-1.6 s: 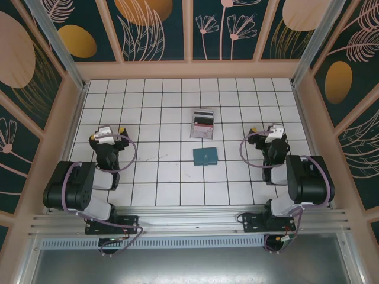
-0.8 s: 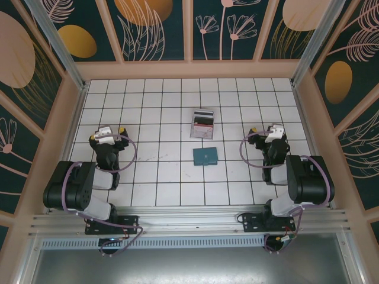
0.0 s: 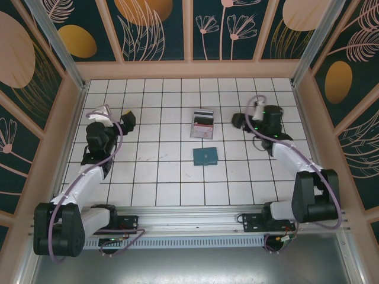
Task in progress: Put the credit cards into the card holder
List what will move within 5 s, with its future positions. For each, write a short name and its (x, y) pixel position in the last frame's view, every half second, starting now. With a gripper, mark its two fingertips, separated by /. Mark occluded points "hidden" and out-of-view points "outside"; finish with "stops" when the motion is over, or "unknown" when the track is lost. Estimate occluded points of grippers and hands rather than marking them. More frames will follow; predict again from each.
teal card holder wallet: (205, 156) (205, 155) (205, 155) (204, 154) (207, 163) (215, 164) (216, 159) (219, 158) stops
robot's left gripper: (110, 116)/(129, 112) (155, 140)/(170, 138) (166, 140)/(181, 138) (165, 138)/(181, 135) (162, 133)/(177, 130) (179, 138)/(192, 137) (195, 144)/(208, 143) (206, 153)/(216, 154) (212, 154)/(217, 154) (214, 154)/(219, 154) (214, 153)/(220, 153)
robot's right gripper: (234, 117)/(247, 120) (201, 156)/(211, 155) (203, 158)/(212, 157) (204, 154)/(205, 153) (211, 157)/(211, 156) (226, 153)/(226, 153) (223, 147)/(223, 147) (227, 149)/(228, 149) (229, 150)/(229, 150) stops

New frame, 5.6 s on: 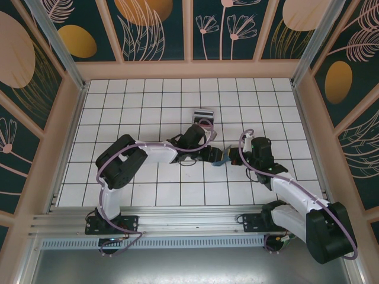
teal card holder wallet: (221, 157) (214, 155) (207, 152) (202, 153) (200, 154) (200, 154) (204, 154) (206, 154) (202, 154) stops
robot's left gripper: (215, 155)/(222, 156) (211, 156)/(212, 156) (195, 152)/(196, 152) (192, 154)/(193, 154) (188, 161)/(192, 160) (181, 163)/(185, 161) (182, 141)/(189, 140) (187, 148)/(196, 147) (191, 150)/(192, 150) stops
robot's right gripper: (230, 151)/(230, 151) (230, 149)/(233, 149) (224, 140)/(229, 141) (201, 143)/(204, 144) (202, 155)/(205, 156) (204, 154)/(207, 155) (205, 154)/(209, 155) (205, 154)/(209, 155) (210, 149)/(215, 150) (210, 130)/(222, 131) (202, 129)/(216, 129)

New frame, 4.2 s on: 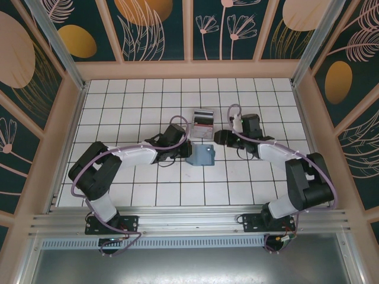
robot's left gripper: (189, 150)/(190, 150) (189, 150)/(189, 150) (189, 151)/(190, 151) (189, 151)/(190, 151) (190, 151)/(191, 151) (190, 151)/(190, 151) (182, 153)/(190, 153) (177, 137)/(185, 137) (183, 125)/(190, 124) stops
robot's right gripper: (214, 138)/(222, 139) (207, 134)/(220, 134) (202, 130)/(215, 130) (202, 128)/(215, 128) (203, 126)/(214, 126) (200, 127)/(213, 126) stops

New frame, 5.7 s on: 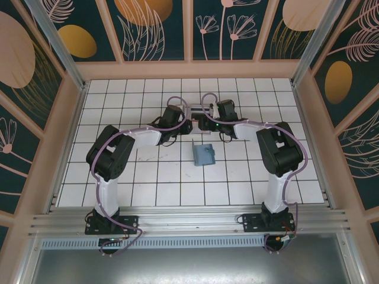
robot's left gripper: (186, 126)/(190, 126) (186, 126)/(189, 126) (181, 131)/(185, 131) (180, 129)/(186, 129) (181, 118)/(187, 119) stops
robot's right gripper: (201, 123)/(211, 123) (201, 110)/(213, 109) (200, 112)/(212, 111) (200, 111)/(209, 110) (203, 115)/(209, 114) (202, 118)/(210, 117) (200, 117)/(211, 116) (199, 117)/(209, 115) (202, 116)/(210, 115) (203, 113)/(211, 112) (204, 112)/(210, 112)

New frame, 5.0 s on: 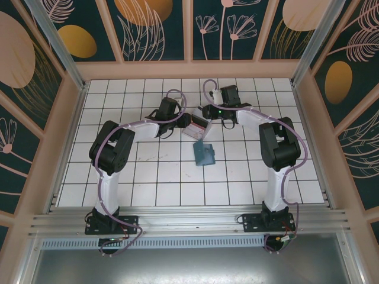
white card with black stripe: (203, 114) (203, 114) (205, 111) (208, 111) (214, 115) (218, 154) (217, 155) (214, 155) (211, 155) (202, 151) (201, 151)
robot's left gripper: (183, 119)/(188, 119) (182, 118)/(188, 118) (182, 118)/(187, 118) (182, 118)/(187, 118) (177, 114)/(186, 114) (171, 142)/(179, 141) (187, 158)/(194, 157) (189, 157)/(194, 156) (190, 157)/(195, 156) (189, 157)/(194, 156) (184, 158)/(191, 157)
robot's right gripper: (204, 112)/(210, 112) (204, 112)/(207, 112) (206, 108)/(208, 108) (208, 107)/(210, 107) (216, 112)/(216, 112) (220, 150)/(220, 150) (219, 152)/(220, 152) (218, 153)/(218, 153) (213, 153)/(213, 153) (203, 148)/(203, 148) (198, 155)/(198, 155)

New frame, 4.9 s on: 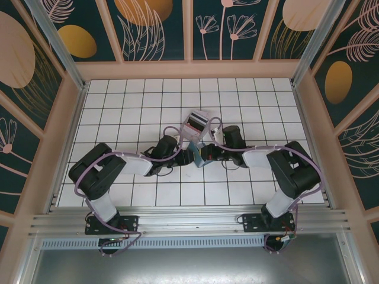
teal card holder wallet: (201, 154) (194, 156) (191, 156) (189, 159) (189, 159) (189, 159) (189, 159) (188, 159) stops
white card with black stripe: (203, 151) (195, 153) (191, 155) (189, 157) (192, 158) (190, 159) (187, 157) stops
robot's left gripper: (186, 158)/(192, 157) (165, 153)/(173, 151) (172, 158)/(178, 154) (176, 160)/(176, 160) (175, 160)/(176, 159) (175, 159)/(176, 159) (176, 159)/(176, 159) (175, 159)/(176, 159) (166, 160)/(171, 158) (165, 160)/(167, 159) (166, 160)/(166, 160)
robot's right gripper: (199, 153)/(199, 153) (192, 154)/(193, 154) (187, 154)/(188, 154) (188, 154)/(188, 154) (197, 156)/(197, 156) (192, 157)/(192, 157) (191, 154)/(191, 154) (188, 153)/(189, 153) stops

